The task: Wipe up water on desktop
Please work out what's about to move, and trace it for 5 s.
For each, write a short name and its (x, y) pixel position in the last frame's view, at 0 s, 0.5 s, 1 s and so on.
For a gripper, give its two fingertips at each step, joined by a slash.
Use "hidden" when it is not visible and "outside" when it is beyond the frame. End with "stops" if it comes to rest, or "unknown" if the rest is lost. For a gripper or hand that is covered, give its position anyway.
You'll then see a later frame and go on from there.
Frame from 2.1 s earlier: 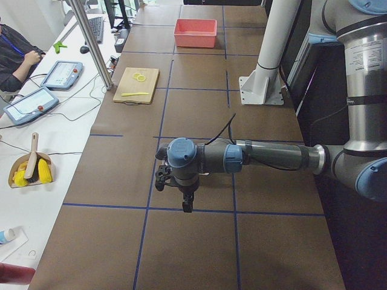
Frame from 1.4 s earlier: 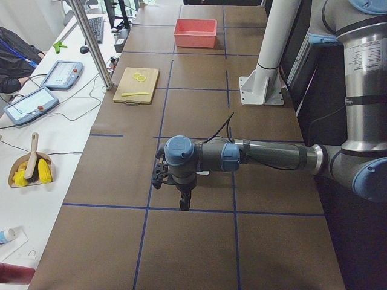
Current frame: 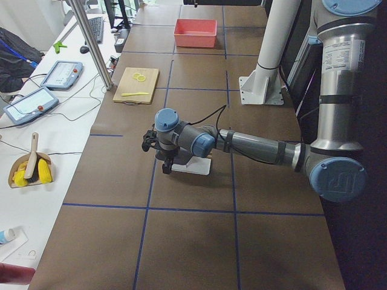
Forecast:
dark gray cloth: (175, 155) (175, 155) (175, 155) (175, 154) (175, 153) (173, 133) (171, 113) (174, 90) (179, 72) (183, 65) (188, 61)
robot's left gripper: (170, 170)/(175, 153) (173, 161)/(176, 145) (174, 157)/(176, 146) (175, 151)/(175, 150) (174, 143)/(174, 143) (168, 120)/(168, 120) (170, 95)/(169, 95) (176, 75)/(176, 75) (178, 62)/(178, 62) (184, 53)/(183, 53) (189, 50)/(188, 50)
robot's right gripper: (197, 9)/(194, 4) (197, 9)/(194, 4) (197, 9)/(194, 4) (197, 9)/(194, 4) (196, 8)/(194, 4) (195, 8)/(190, 3) (191, 19)/(183, 16) (189, 33)/(179, 31) (193, 47)/(182, 45) (199, 57)/(187, 54) (200, 58)/(187, 55)

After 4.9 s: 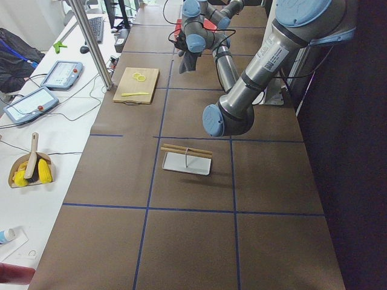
dark gray cloth: (188, 61) (189, 60) (189, 58) (189, 57) (188, 55) (186, 53) (183, 49) (183, 49) (186, 53) (189, 57) (192, 65)
robot's left gripper: (188, 50)/(188, 50) (191, 47)/(190, 47) (191, 47)/(190, 47) (192, 48)/(190, 46) (200, 59)/(189, 49) (200, 80)/(193, 67) (193, 107)/(193, 94) (184, 138)/(189, 125) (179, 186)/(185, 167) (180, 205)/(186, 184) (182, 207)/(188, 185)
robot's right gripper: (200, 58)/(187, 55) (199, 58)/(187, 56) (193, 59)/(190, 58) (189, 57)/(189, 57) (189, 57)/(189, 57) (188, 55)/(187, 55) (187, 52)/(187, 52) (187, 48)/(187, 48) (190, 47)/(190, 47) (195, 48)/(195, 48) (201, 67)/(201, 66)

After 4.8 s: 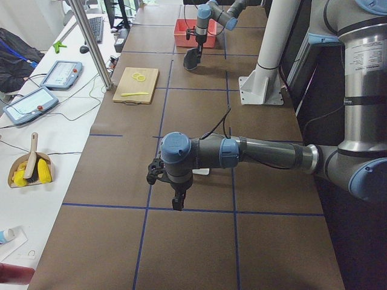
dark gray cloth: (191, 59) (192, 73) (193, 79) (194, 71) (194, 67) (193, 64) (190, 61) (185, 58) (181, 55) (184, 41) (187, 27)
robot's right gripper: (200, 57)/(200, 57) (201, 77)/(201, 77) (202, 81)/(202, 80) (201, 64)/(201, 64) (202, 51)/(202, 51) (199, 60)/(199, 59) (197, 78)/(197, 78) (194, 76)/(194, 75) (188, 49)/(188, 48) (189, 22)/(189, 22) (196, 12)/(196, 12)

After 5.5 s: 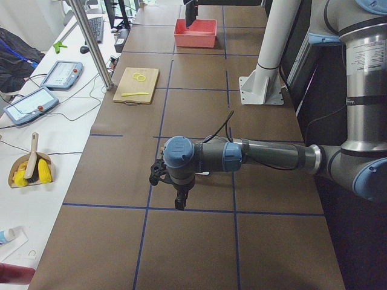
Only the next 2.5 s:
dark gray cloth: (190, 14) (190, 21) (189, 28) (189, 32) stops
robot's right gripper: (197, 11)/(197, 11) (197, 12)/(197, 10) (198, 10)/(197, 4) (202, 4)/outside stops

